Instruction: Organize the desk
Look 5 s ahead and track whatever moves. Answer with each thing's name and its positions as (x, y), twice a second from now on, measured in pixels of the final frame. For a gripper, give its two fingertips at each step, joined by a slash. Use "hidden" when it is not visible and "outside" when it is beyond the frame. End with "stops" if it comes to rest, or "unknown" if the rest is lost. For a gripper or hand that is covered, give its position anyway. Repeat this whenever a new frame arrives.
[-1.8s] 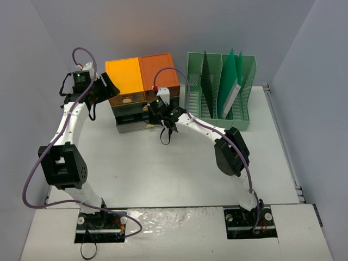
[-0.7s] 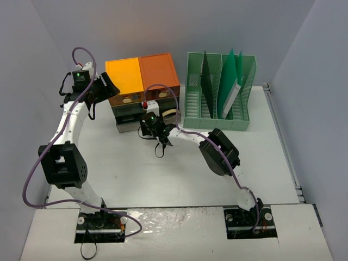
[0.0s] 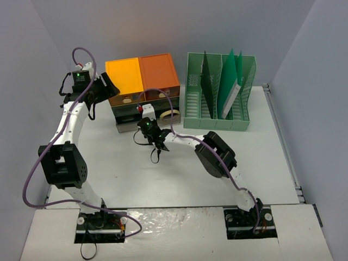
clear plastic drawer: (148, 116) (148, 116) (148, 116) (148, 115) (148, 115) (148, 115) (148, 116) (149, 120) (149, 123) (149, 127) (150, 128)
robot's right gripper: (149, 127)/(150, 127) (146, 132)/(159, 128) (147, 129)/(157, 126) (144, 118)/(151, 116) (142, 116)/(150, 114) (142, 117)/(150, 115) (143, 118)/(150, 116) (143, 123)/(151, 120) (144, 127)/(152, 125) (145, 131)/(152, 129) (148, 129)/(158, 126)

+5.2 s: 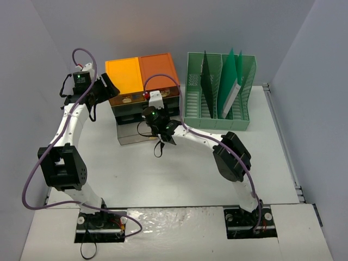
robot's right gripper: (154, 115)/(163, 113) (168, 109)/(179, 109) (171, 117)/(181, 117) (170, 121)/(180, 121) (170, 124)/(180, 125) (167, 125)/(177, 125) (162, 122)/(171, 121) (155, 118)/(165, 117) (147, 136)/(157, 133) (150, 142)/(160, 139) (146, 148)/(155, 145)

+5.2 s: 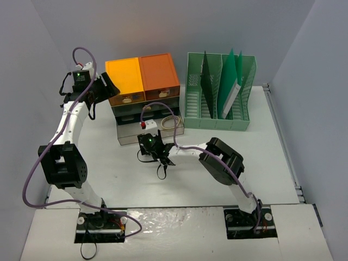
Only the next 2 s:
clear plastic drawer: (150, 128) (149, 119) (148, 113) stops
beige tape roll: (171, 122) (170, 115) (169, 111) hidden hidden
robot's left gripper: (109, 97)/(120, 92) (109, 97)/(120, 92) (109, 97)/(120, 92) (109, 96)/(120, 91) (99, 104)/(113, 99)
robot's right gripper: (144, 146)/(153, 143) (144, 138)/(154, 134) (145, 121)/(154, 118) (145, 123)/(156, 120) (132, 123)/(153, 117)

